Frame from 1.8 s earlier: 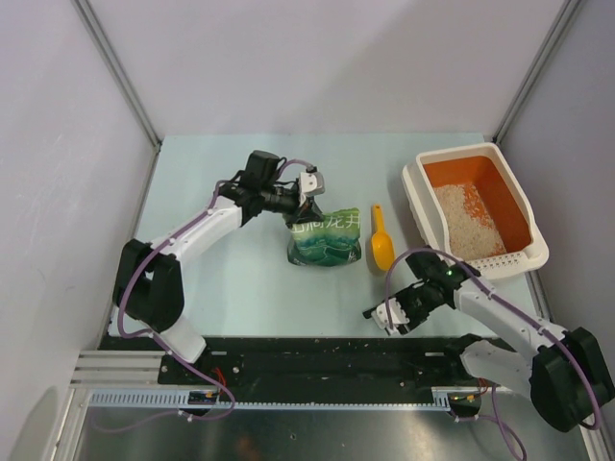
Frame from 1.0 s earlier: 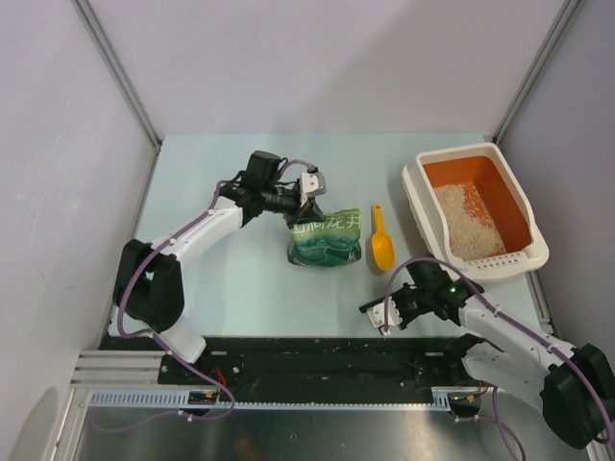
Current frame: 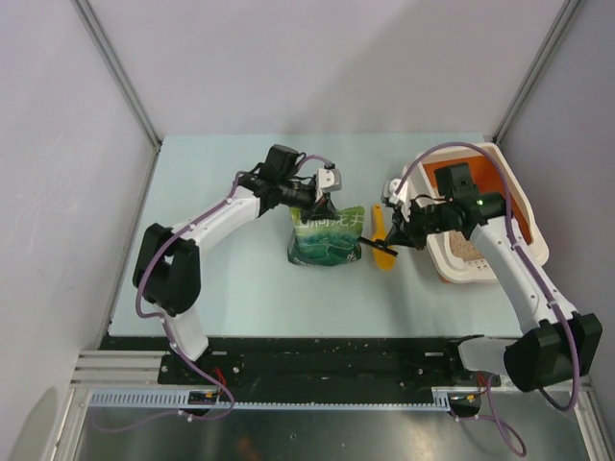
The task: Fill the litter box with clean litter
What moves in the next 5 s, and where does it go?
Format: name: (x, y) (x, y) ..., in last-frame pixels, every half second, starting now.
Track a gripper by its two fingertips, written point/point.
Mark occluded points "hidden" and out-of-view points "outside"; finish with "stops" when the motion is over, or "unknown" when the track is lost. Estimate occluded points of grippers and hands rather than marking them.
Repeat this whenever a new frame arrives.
black bag clip: (379, 246) (365, 226) (366, 255) (364, 275) (360, 277) (360, 277) (361, 277) (363, 281) stops
robot's left gripper: (339, 217)/(339, 217) (339, 218)/(339, 219) (341, 216)/(341, 225) (341, 217)/(341, 220) (341, 207)/(341, 218) (310, 175)/(314, 188) (300, 178)/(304, 191) (299, 180)/(304, 194) (301, 181)/(306, 195) (302, 185)/(306, 198) (301, 187)/(306, 201)
robot's right gripper: (385, 242)/(385, 242) (373, 222)/(373, 222) (367, 212)/(367, 212) (374, 226)/(376, 218) (373, 274)/(365, 257) (368, 276)/(355, 264) (361, 284)/(348, 275) (360, 280)/(354, 274) (360, 276)/(359, 267) (360, 274)/(354, 263) (367, 278)/(359, 267)

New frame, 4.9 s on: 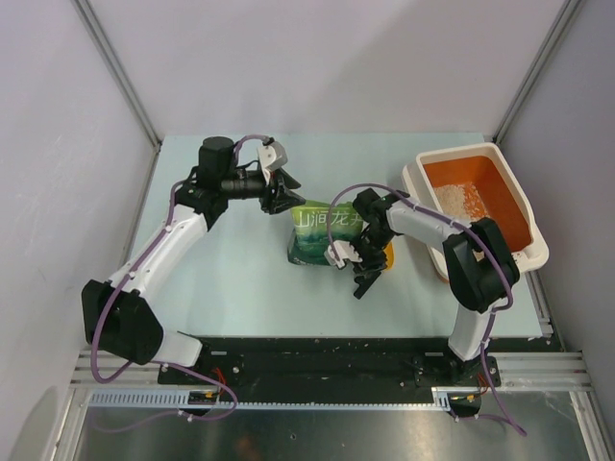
black bag clip: (366, 282) (366, 282) (365, 287) (369, 278) (370, 250) (366, 233) (361, 223) (356, 220) stops
robot's left gripper: (301, 187)/(306, 201) (302, 187)/(306, 201) (302, 187)/(307, 202) (311, 189)/(315, 204) (335, 203)/(337, 220) (339, 208)/(340, 221) (339, 213)/(340, 218) (342, 212)/(342, 224) (342, 218)/(342, 218) stops
robot's right gripper: (366, 278)/(358, 267) (367, 279)/(361, 270) (365, 280)/(365, 280) (378, 279)/(378, 279) (378, 249)/(378, 249) (372, 229)/(372, 229) (367, 225)/(367, 225) (364, 222)/(364, 222) (362, 221)/(363, 218) (365, 231)/(371, 211) (360, 230)/(364, 212)

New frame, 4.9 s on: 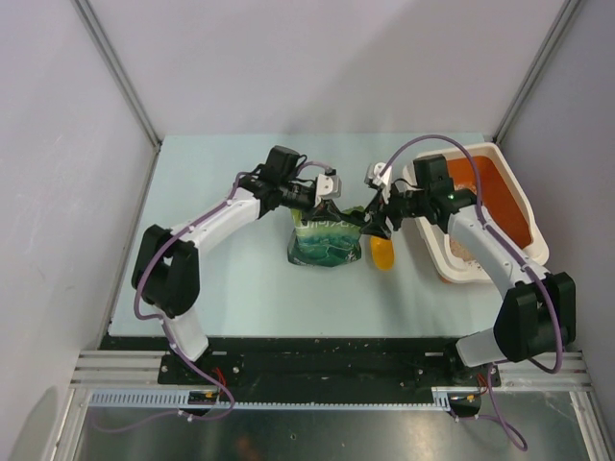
black bag clip: (354, 219) (354, 219) (354, 219) (353, 219) (356, 218) (369, 213) (381, 205) (390, 198) (396, 194) (394, 197) (387, 205)
robot's left gripper: (342, 219)/(342, 219) (342, 219)/(342, 219) (341, 220)/(341, 220) (341, 221)/(341, 221) (340, 216)/(339, 226) (341, 216)/(341, 221) (345, 209)/(344, 223) (350, 193)/(350, 213) (362, 206)/(360, 222) (361, 210)/(360, 219) (357, 215)/(357, 217)
robot's right gripper: (359, 231)/(364, 212) (361, 226)/(363, 213) (361, 229)/(362, 216) (358, 229)/(360, 216) (355, 223)/(355, 223) (377, 213)/(377, 212) (385, 208)/(385, 207) (395, 197)/(396, 196) (403, 194)/(403, 194) (404, 194)/(405, 194) (395, 203)/(395, 203)

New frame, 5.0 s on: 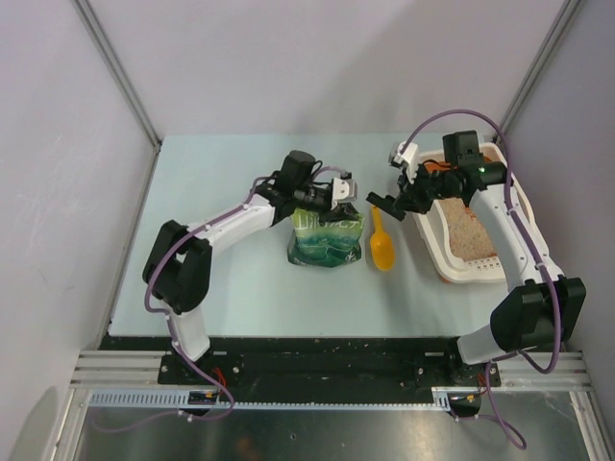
black bag clip: (386, 206) (387, 220) (390, 219) (398, 214) (396, 212) (396, 212) (397, 211) (398, 210) (395, 214) (391, 220) (386, 224)
robot's left gripper: (358, 216)/(357, 217) (357, 219)/(357, 219) (362, 223)/(362, 226) (370, 223)/(368, 233) (364, 216)/(364, 224) (364, 201)/(362, 224) (365, 207)/(363, 222) (366, 214)/(364, 224) (365, 223)/(365, 224) (362, 223)/(362, 223) (351, 215)/(351, 225)
robot's right gripper: (394, 205)/(394, 204) (395, 219)/(395, 218) (400, 216)/(400, 216) (406, 214)/(406, 214) (404, 211)/(404, 211) (404, 210)/(405, 210) (405, 207)/(405, 207) (406, 210)/(406, 210) (407, 209)/(407, 208) (402, 219)/(402, 219) (394, 224)/(394, 223)

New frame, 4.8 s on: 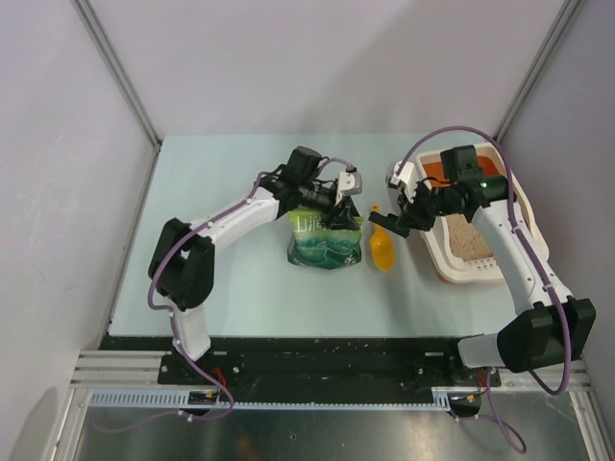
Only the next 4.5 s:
black bag clip: (389, 223) (385, 222) (379, 224) (366, 221) (353, 218) (346, 219) stops
robot's left gripper: (359, 218)/(359, 227) (346, 217)/(346, 220) (346, 220)/(346, 220) (336, 215)/(336, 225) (318, 215)/(319, 219) (319, 217)/(319, 219) (317, 215)/(319, 224) (304, 196)/(309, 214) (258, 148)/(281, 172) (242, 148)/(272, 163)
robot's right gripper: (396, 223)/(396, 222) (393, 221)/(394, 221) (387, 223)/(387, 223) (373, 215)/(373, 215) (358, 217)/(358, 216) (353, 218)/(353, 218) (347, 219)/(346, 218) (348, 223)/(348, 212) (374, 159)/(401, 142) (379, 152)/(413, 143)

